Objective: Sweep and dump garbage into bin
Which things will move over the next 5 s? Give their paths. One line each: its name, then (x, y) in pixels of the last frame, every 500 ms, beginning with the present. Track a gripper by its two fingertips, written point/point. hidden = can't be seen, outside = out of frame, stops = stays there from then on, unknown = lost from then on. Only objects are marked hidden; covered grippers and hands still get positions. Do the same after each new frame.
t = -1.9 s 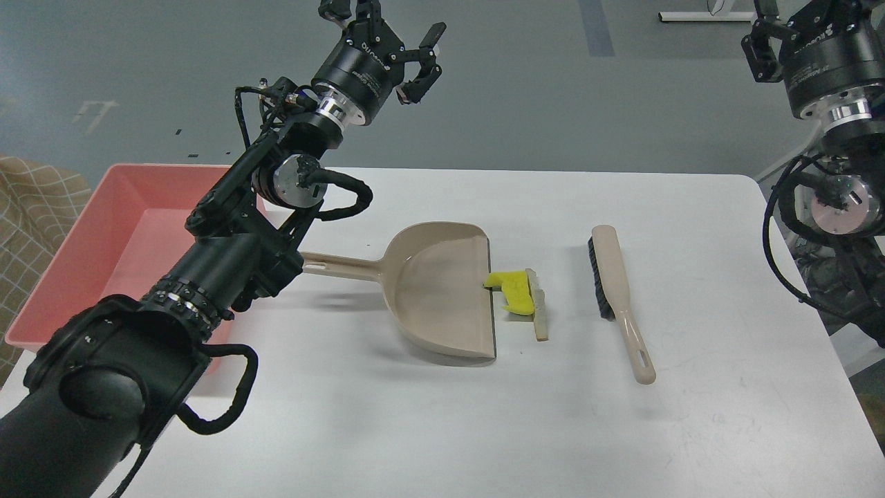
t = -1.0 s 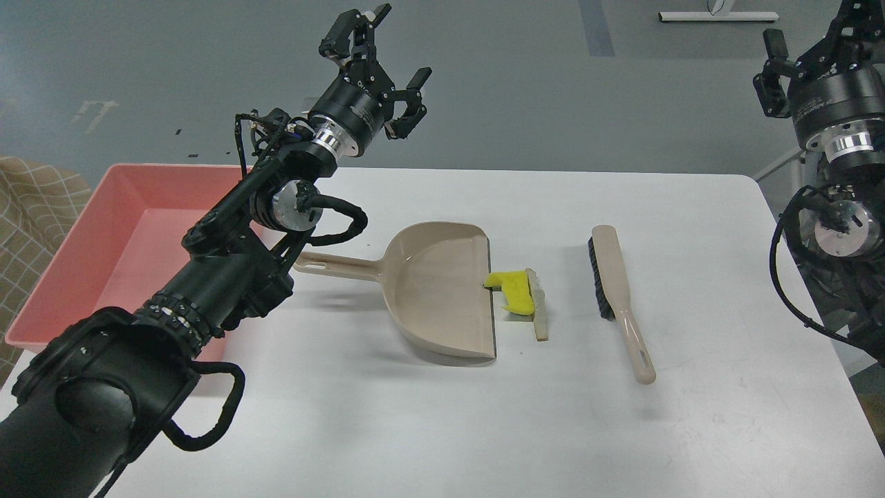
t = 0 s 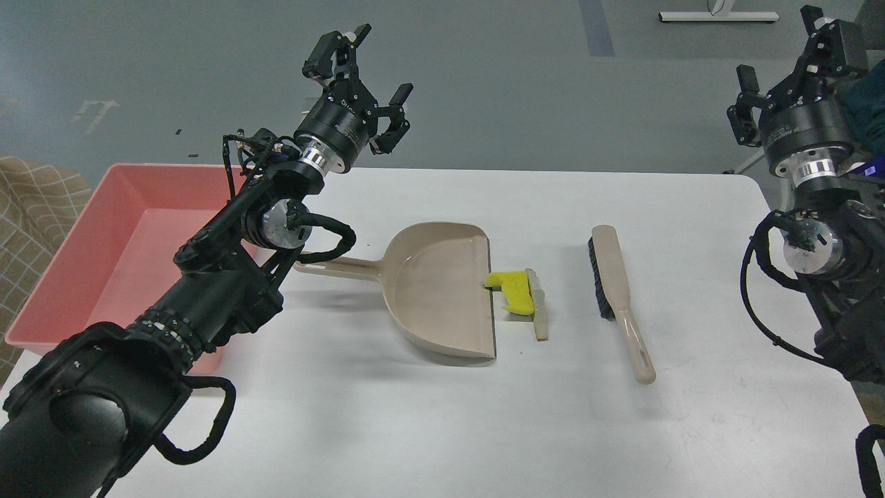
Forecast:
robot's left gripper: (367, 30)/(406, 83) (379, 35)/(416, 90) (402, 34)/(422, 93) (351, 133)/(341, 173) (344, 228)/(328, 265) (336, 255)/(321, 293) (330, 250)/(317, 287) (334, 243)/(325, 274) (328, 244)/(325, 253) stops
robot's right gripper: (813, 8)/(749, 63) (800, 26)/(737, 80) (804, 27)/(740, 81) (789, 37)/(727, 89) (782, 52)/(722, 102) (786, 56)/(726, 107) (785, 60)/(726, 110) (783, 63)/(725, 113) (783, 63)/(724, 113) (788, 61)/(729, 112) (751, 107)/(741, 160)

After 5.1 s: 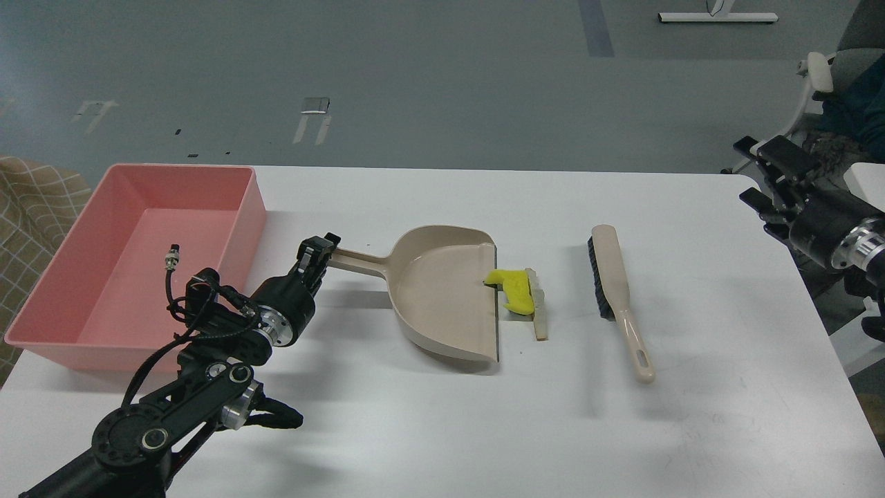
beige hand brush: (618, 296) (618, 296) (618, 296) (618, 296) (618, 296) (618, 296) (618, 296) (617, 297) (606, 300) (595, 310) (564, 282)
yellow sponge piece: (513, 290) (513, 290) (513, 290) (513, 290) (513, 290) (513, 290) (513, 290) (513, 290) (513, 290) (513, 290) (480, 296)
triangular bread slice: (538, 304) (538, 304) (538, 304) (538, 304) (538, 304) (538, 304) (538, 304) (538, 304) (538, 304) (538, 304) (510, 307)
robot's left gripper: (333, 244)/(333, 244) (340, 242)/(340, 242) (336, 233)/(336, 233) (344, 231)/(344, 231) stops
robot's right gripper: (742, 144)/(745, 192) (668, 309)/(703, 327) (640, 322)/(677, 339) (617, 326)/(647, 339) (619, 330)/(644, 341) (618, 332)/(638, 340) (613, 335)/(634, 343) (613, 336)/(623, 340) (618, 344)/(618, 344) (611, 358)/(611, 358) (534, 361)/(534, 361)

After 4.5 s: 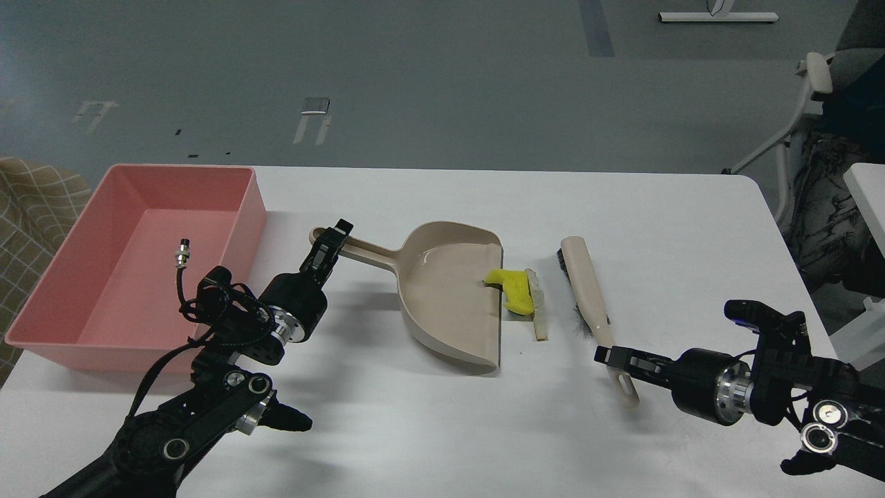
beige dustpan: (431, 286) (435, 288) (439, 289) (428, 244) (356, 143) (199, 130) (66, 177) (16, 192) (0, 156) (30, 98) (214, 53)
beige hand brush: (595, 310) (563, 281) (532, 252) (606, 210) (680, 224) (670, 226) (662, 220) (652, 218) stops
yellow sponge piece: (513, 290) (479, 296) (446, 302) (425, 262) (352, 162) (195, 149) (62, 201) (24, 225) (94, 240) (155, 261) (155, 261)
triangular bread slice: (538, 304) (510, 307) (481, 310) (464, 262) (395, 156) (243, 144) (115, 195) (75, 224) (148, 246) (220, 230) (220, 230)
robot's left gripper: (345, 230)/(345, 230) (345, 230)/(345, 230) (342, 234)/(342, 234) (333, 222)/(333, 222) (241, 139)/(241, 139) (39, 132)/(39, 132) outside outside outside outside outside
robot's right gripper: (609, 358)/(609, 358) (532, 360)/(532, 360) (508, 320)/(508, 320) (617, 247)/(617, 247) (681, 269)/(681, 269) (670, 269)/(670, 269) (655, 263)/(655, 263) (655, 262)/(655, 262) stops

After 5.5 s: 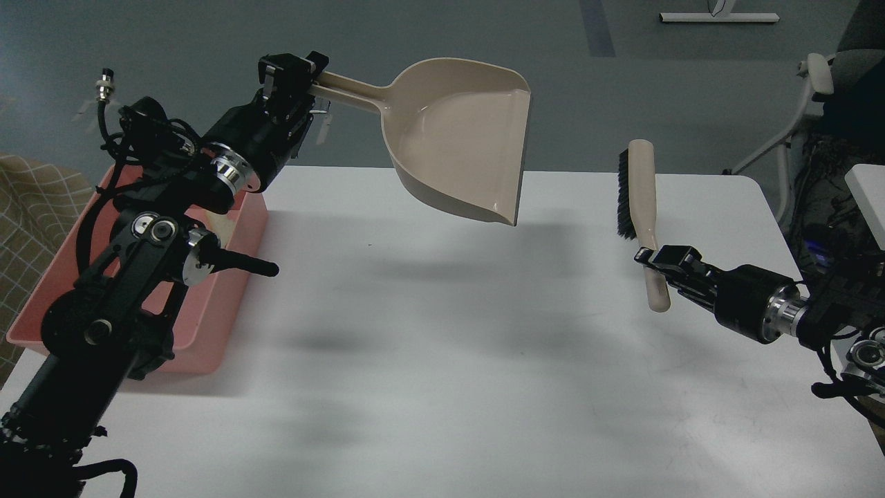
beige dustpan: (437, 133) (480, 159) (488, 207) (465, 228) (436, 250) (411, 274) stops
beige hand brush: (643, 217) (642, 219) (640, 223) (634, 238) (626, 259) (624, 267) (623, 269) (620, 279) (629, 294) (635, 298) (636, 299)
robot's left gripper: (323, 67)/(323, 67) (369, 142)/(369, 142) (379, 182)/(379, 182) (354, 190)/(354, 190) (341, 205)/(341, 205) (320, 230)/(320, 230) (325, 221)/(318, 255) (343, 248)/(332, 279) (340, 269)/(331, 299) (319, 231)/(320, 264) outside/(215, 47)
robot's right gripper: (643, 261)/(643, 261) (642, 263)/(642, 263) (640, 266)/(640, 266) (641, 271)/(641, 271) (632, 300)/(632, 300) (629, 309)/(629, 309) (629, 312)/(629, 312) (626, 322)/(626, 322) (628, 317)/(652, 344) (680, 282)/(710, 317) (850, 68)/(839, 124)

